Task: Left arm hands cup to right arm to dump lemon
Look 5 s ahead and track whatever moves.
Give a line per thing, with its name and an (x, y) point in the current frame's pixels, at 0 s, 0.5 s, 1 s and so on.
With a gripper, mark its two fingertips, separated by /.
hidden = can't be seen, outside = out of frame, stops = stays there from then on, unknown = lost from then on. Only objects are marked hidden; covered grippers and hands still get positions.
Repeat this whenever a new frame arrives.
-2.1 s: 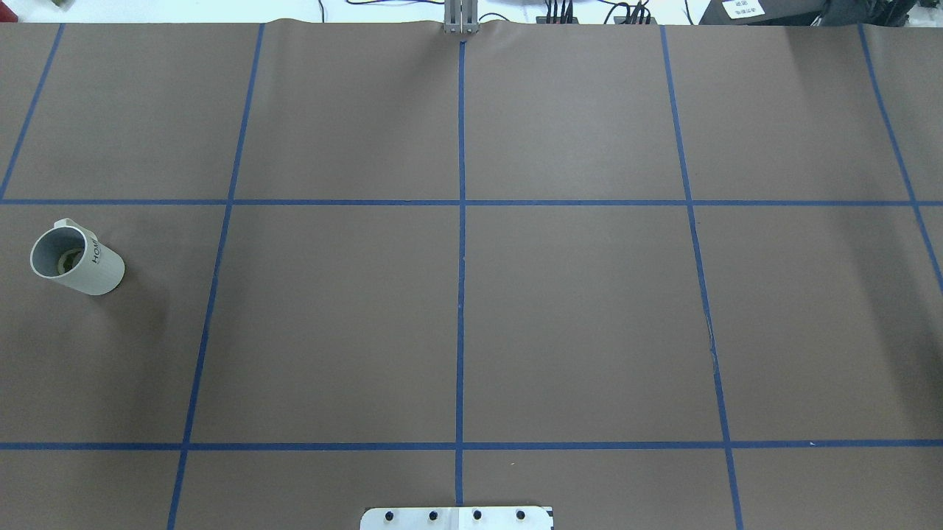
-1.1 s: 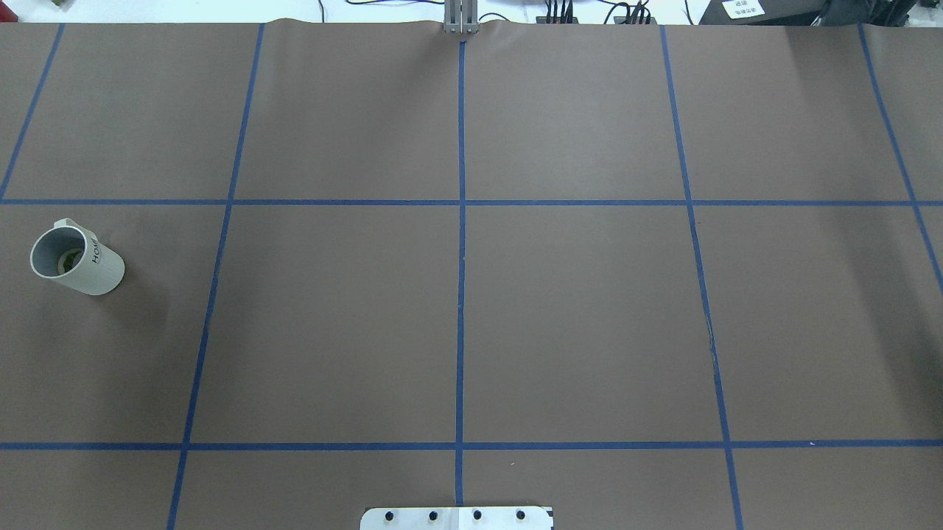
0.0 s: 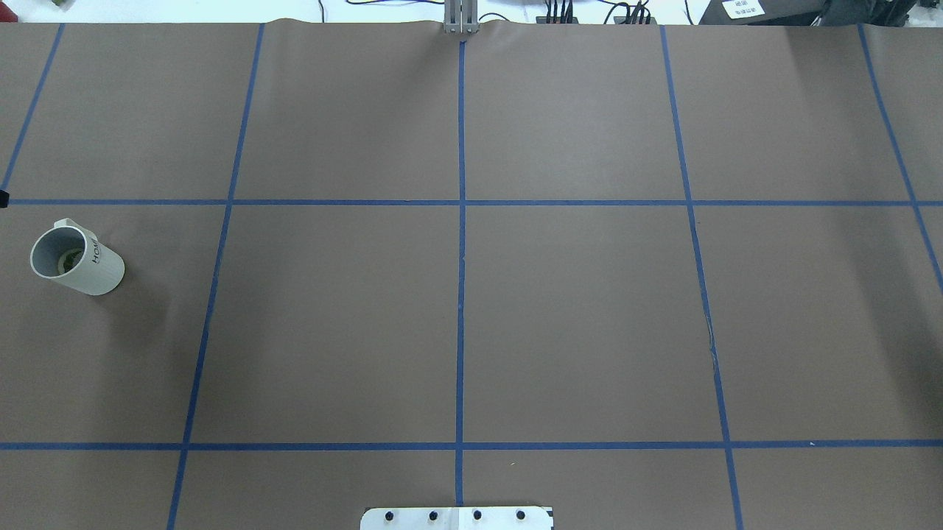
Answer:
white mug: (78, 259) (78, 259) (78, 259) (78, 259) (92, 244) (122, 184) (176, 131) (269, 112) (336, 111) (391, 119) (443, 129)
robot's left gripper: outside/(14, 216) outside/(50, 247) (2, 265)/(60, 263) (25, 274)/(62, 273) (58, 263)/(60, 262) (80, 190)/(83, 190) (145, 120)/(148, 120) (247, 117)/(250, 116) (312, 124)/(315, 123) (383, 133)/(385, 132) (420, 145)/(422, 143)
robot's right gripper: outside outside outside outside outside outside (804, 116)/(852, 91) (656, 132)/(701, 109) (578, 160)/(620, 131) (520, 205)/(563, 168) (493, 224)/(537, 186)

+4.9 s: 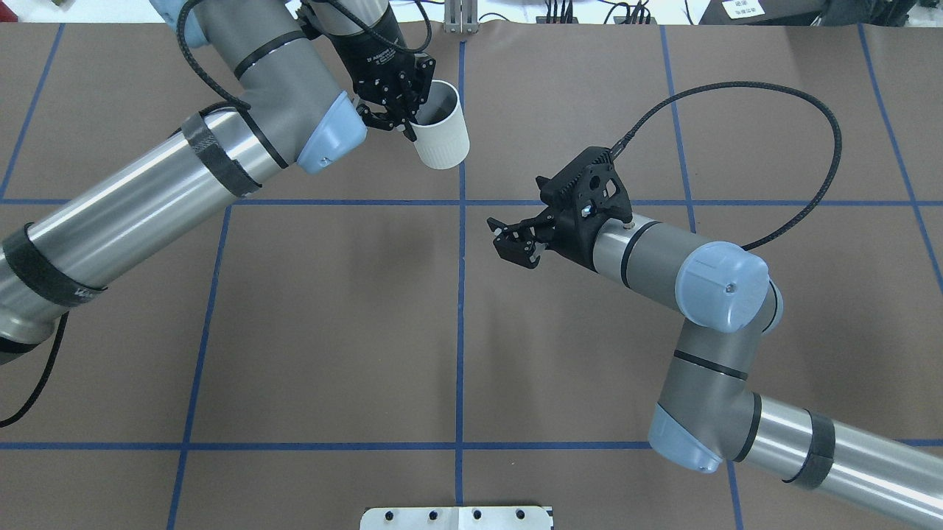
white mug: (439, 125) (472, 151) (490, 175) (499, 183) (505, 186) (507, 189) (503, 190) (507, 190) (591, 133) (784, 47) hidden
robot's left gripper: (415, 143)/(417, 142) (448, 167)/(450, 166) (464, 193)/(466, 191) (476, 204)/(478, 202) (482, 206)/(484, 205) (485, 207)/(487, 205) (483, 209)/(493, 202) (454, 192)/(507, 154) (411, 127)/(467, 83) (388, 122)/(442, 79) (378, 111)/(432, 68)
robot's right gripper: (494, 223)/(538, 185) (493, 225)/(536, 187) (493, 225)/(537, 187) (493, 225)/(537, 188) (488, 224)/(532, 186) (488, 224)/(532, 187) (485, 223)/(526, 191) (490, 223)/(529, 193) (565, 166)/(608, 140) (753, 79)/(808, 59) (915, 120)/outside

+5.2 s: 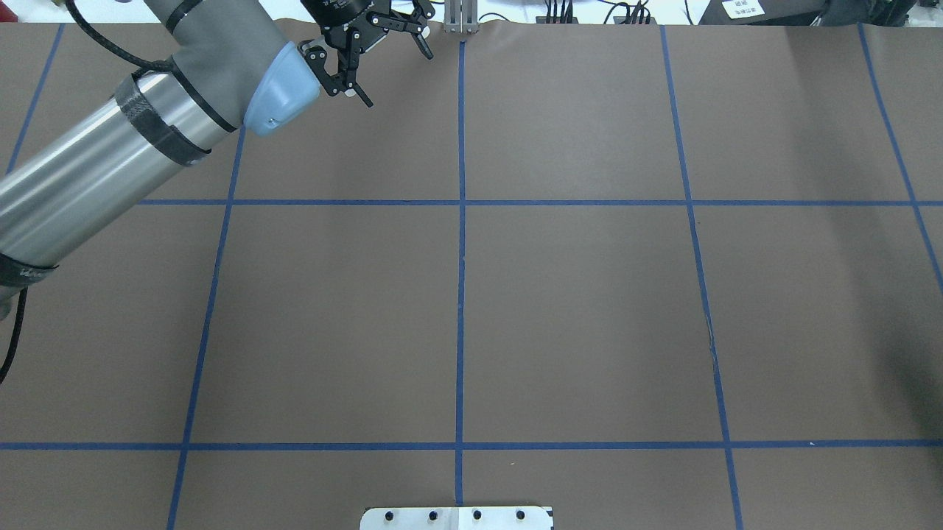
robot's left gripper: (372, 106)/(426, 63) (358, 95)/(413, 53) (357, 93)/(412, 52) (353, 87)/(409, 45) (347, 76)/(403, 33) (340, 66)/(396, 22) (342, 65)/(398, 21) (344, 65)/(400, 21) (346, 63)/(403, 18) (349, 61)/(406, 16) (355, 57)/(413, 11)

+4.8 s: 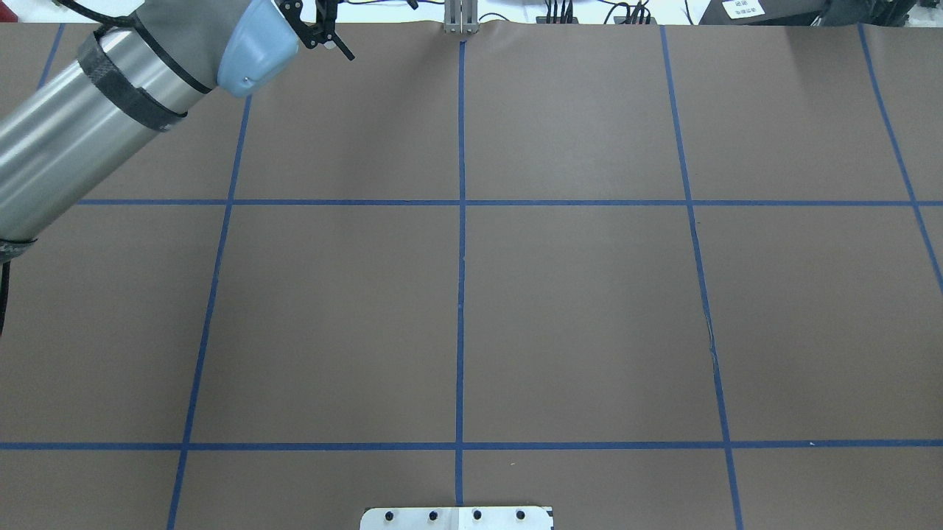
robot's left gripper: (353, 58)/(411, 12) (356, 57)/(414, 11) (359, 61)/(417, 16) (359, 62)/(416, 18) (359, 63)/(417, 18) (362, 68)/(419, 25) (363, 73)/(420, 29) (360, 76)/(418, 34) (350, 84)/(407, 45) (343, 87)/(401, 50) (340, 84)/(398, 47)

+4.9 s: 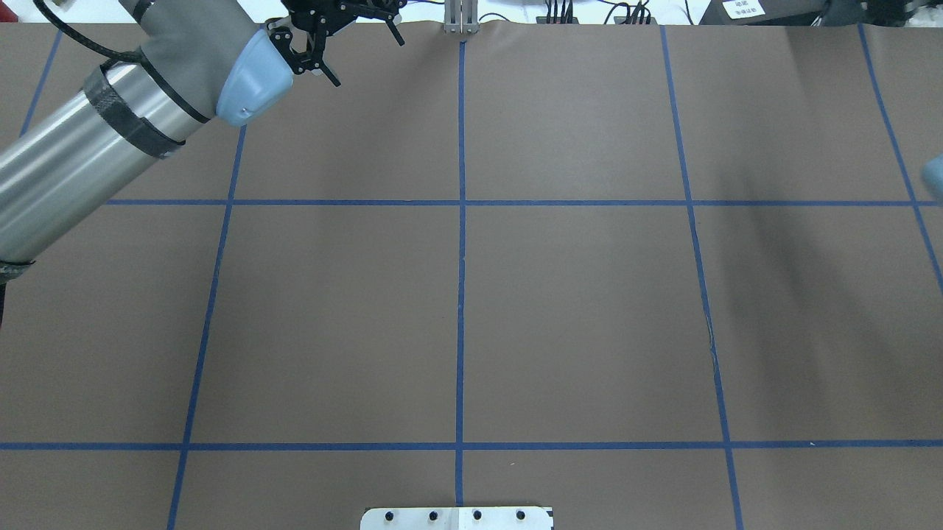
white mug: hidden (660, 49) (614, 83) (560, 119) (546, 125) stops
robot's left gripper: (340, 85)/(398, 48) (342, 86)/(400, 49) (363, 98)/(422, 62) (404, 125)/(465, 92) (430, 149)/(492, 118) (447, 153)/(507, 124) (462, 149)/(519, 122) (478, 144)/(527, 121) (494, 152)/(535, 134) (504, 156)/(532, 144) (508, 153)/(527, 145)
robot's right gripper: outside (688, 66)/(738, 32) (584, 122)/(632, 92) (542, 150)/(590, 121) (532, 154)/(580, 124) stops

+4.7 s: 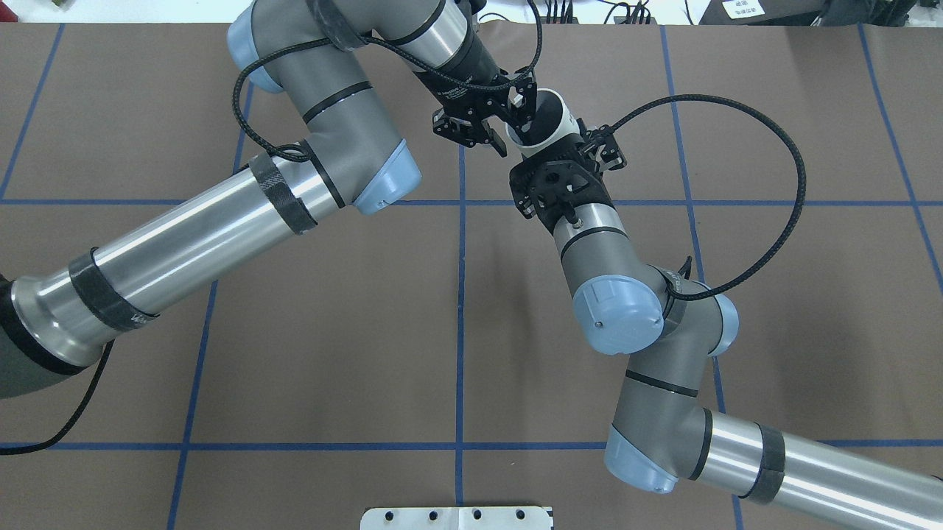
white mug: (545, 127) (545, 127) (545, 126) (544, 123) (538, 109) (484, 57) (418, 12) (313, 5) (177, 38) (87, 125) (73, 202)
robot's left gripper: (506, 155)/(530, 145) (509, 151)/(526, 144) (516, 145)/(519, 144) (515, 144)/(518, 143) (507, 125)/(509, 124) (456, 58)/(458, 57) outside outside (125, 28)/(128, 28) (44, 138)/(47, 138) (8, 218)/(11, 218)
robot's right gripper: (531, 156)/(578, 126) (530, 156)/(578, 126) (530, 156)/(578, 126) (529, 160)/(582, 126) (532, 163)/(585, 130) (532, 162)/(585, 129) (555, 136)/(607, 100) (654, 84)/(706, 50) (762, 71)/(812, 42) (828, 97)/(881, 72) (878, 136)/(934, 111)

